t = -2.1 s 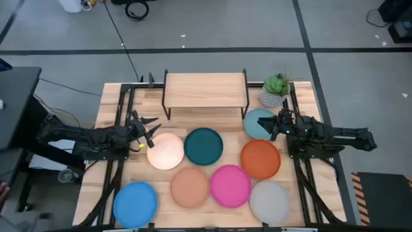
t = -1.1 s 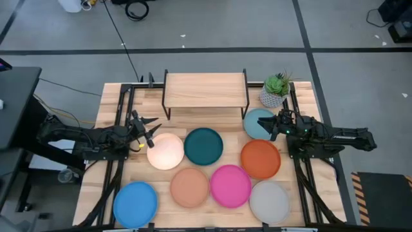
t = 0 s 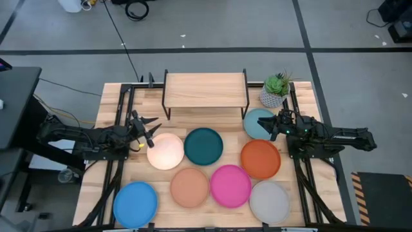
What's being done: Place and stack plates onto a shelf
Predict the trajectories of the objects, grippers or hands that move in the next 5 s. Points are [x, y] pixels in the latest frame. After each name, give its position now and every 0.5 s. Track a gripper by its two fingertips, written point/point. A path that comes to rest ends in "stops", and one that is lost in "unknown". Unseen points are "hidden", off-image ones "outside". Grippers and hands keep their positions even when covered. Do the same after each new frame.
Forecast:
dark teal plate: [203, 146] [203, 146] [203, 146] [203, 146] [203, 146] [203, 146] [203, 146] [204, 145] [204, 141] [209, 131] [228, 97]
robot's left gripper: [159, 118]/[162, 123] [159, 116]/[161, 119] [157, 113]/[156, 113] [150, 103]/[149, 104] [158, 105]/[159, 108] [159, 101]/[161, 103] [160, 102]/[161, 105] [160, 102]/[161, 105] [160, 102]/[161, 105] [159, 99]/[159, 101] [162, 100]/[164, 103]
robot's right gripper: [257, 120]/[259, 118] [257, 120]/[259, 118] [259, 117]/[259, 115] [256, 120]/[256, 119] [245, 124]/[247, 121] [229, 134]/[232, 131] [220, 140]/[226, 137] [217, 143]/[223, 141] [220, 141]/[221, 141] [225, 119]/[225, 119] [247, 90]/[248, 90]

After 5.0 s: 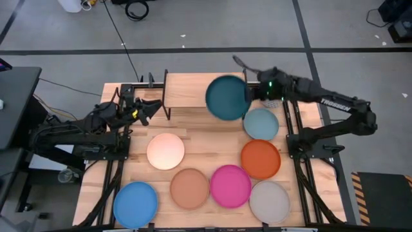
dark teal plate: [228, 97] [226, 88] [225, 93] stops
pale pink plate: [165, 151] [165, 151] [165, 151] [165, 151] [165, 151] [165, 151] [166, 152] [167, 157] [180, 105] [186, 87] [185, 90]
robot's left gripper: [162, 100]/[164, 103] [163, 98]/[163, 101] [164, 99]/[164, 101] [174, 126]/[176, 130] [169, 166]/[170, 171] [167, 167]/[167, 173] [164, 168]/[164, 173] [166, 173]/[166, 174] [184, 119]/[185, 120] [187, 104]/[187, 104] [185, 102]/[185, 103]
robot's right gripper: [247, 90]/[248, 90] [241, 82]/[242, 82] [243, 79]/[247, 78] [242, 74]/[246, 70] [243, 81]/[245, 75] [241, 84]/[243, 78] [240, 83]/[243, 77] [240, 81]/[242, 76] [241, 79]/[243, 73] stops

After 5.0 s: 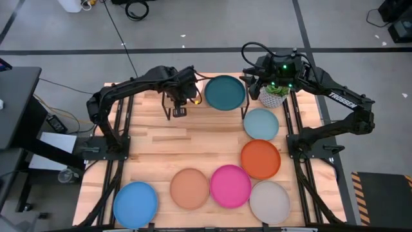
bright blue plate: [135, 205] [135, 205] [135, 205] [135, 205] [135, 205] [140, 202] [155, 193] [197, 142] [219, 104] [225, 90] [226, 88]
robot's left gripper: [185, 102]/[185, 103] [187, 108]/[188, 113] [168, 160]/[166, 166] [151, 179]/[149, 184] [147, 181]/[145, 187] [142, 184]/[142, 184] [156, 170]/[156, 170] [193, 118]/[193, 118] [207, 87]/[208, 87] [210, 75]/[211, 75] [210, 79]/[210, 79]
robot's right gripper: [240, 77]/[243, 72] [240, 77]/[243, 72] [239, 78]/[242, 73] [239, 79]/[242, 73] [239, 79]/[242, 74] [239, 79]/[242, 74] [238, 79]/[241, 73] [239, 79]/[242, 74] [247, 75]/[251, 70] stops

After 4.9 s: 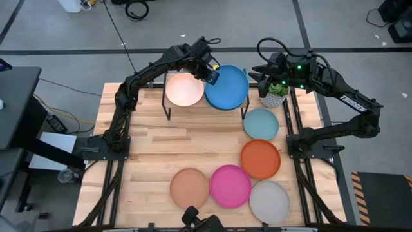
robot's left gripper: [210, 79]/[210, 79] [210, 74]/[213, 76] [214, 106]/[212, 111] [223, 109]/[221, 115] [223, 107]/[221, 112] [223, 99]/[221, 105] [213, 119]/[212, 124] [208, 131]/[206, 136] [203, 147]/[201, 153] [193, 138]/[193, 144] [179, 120]/[181, 126]
robot's right gripper: [249, 73]/[252, 69] [249, 74]/[252, 69] [249, 74]/[252, 69] [249, 74]/[252, 69] [249, 73]/[252, 68] [249, 73]/[252, 68] [249, 74]/[252, 69] [251, 76]/[254, 71] [250, 88]/[252, 83] [250, 127]/[250, 121] [246, 147]/[244, 141]

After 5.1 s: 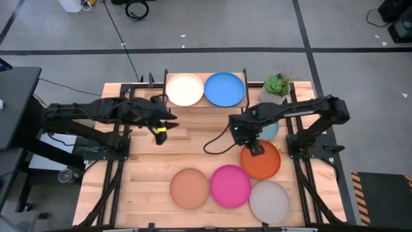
dark orange plate: [261, 159] [261, 159] [261, 159] [258, 157] [252, 149] [239, 116] [227, 82] [224, 83] [224, 88] stops
magenta plate: [230, 186] [230, 186] [230, 186] [224, 193] [219, 198] stops
peach plate: [190, 188] [190, 188] [190, 188] [184, 189] [179, 190] stops
robot's left gripper: [177, 118]/[179, 124] [171, 116]/[173, 122] [170, 116]/[172, 122] [170, 116]/[172, 122] [170, 116]/[172, 122] [172, 113]/[173, 119] [179, 116]/[181, 122] [181, 117]/[183, 123] [181, 117]/[183, 123] [182, 146]/[184, 151] [204, 167]/[206, 171]
robot's right gripper: [246, 148]/[243, 142] [248, 149]/[244, 143] [246, 150]/[244, 146] [247, 146]/[247, 145] [248, 132]/[248, 131] [241, 100]/[241, 100] [242, 73]/[242, 72] [239, 75]/[240, 75] [243, 80]/[244, 79] [241, 72]/[243, 71] [249, 73]/[250, 71]

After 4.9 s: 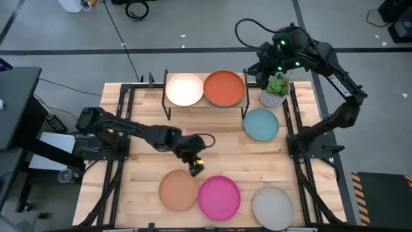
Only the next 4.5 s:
magenta plate: [219, 198] [219, 198] [219, 198] [219, 198] [226, 189] [224, 143] [219, 89] [222, 84] [224, 87] [224, 88]
robot's left gripper: [200, 164]/[203, 168] [209, 172]/[213, 177] [213, 175]/[216, 180] [212, 176]/[214, 181] [214, 173]/[215, 174] [219, 122]/[219, 122] [203, 74]/[203, 74] [204, 76]/[204, 76] [207, 75]/[209, 75] [200, 100]/[202, 104]
robot's right gripper: [247, 73]/[248, 71] [254, 79]/[255, 76] [259, 80]/[260, 77] [260, 81]/[261, 78] [260, 81]/[261, 78] [259, 80]/[260, 77] [259, 76]/[260, 73] [257, 71]/[258, 68] stops

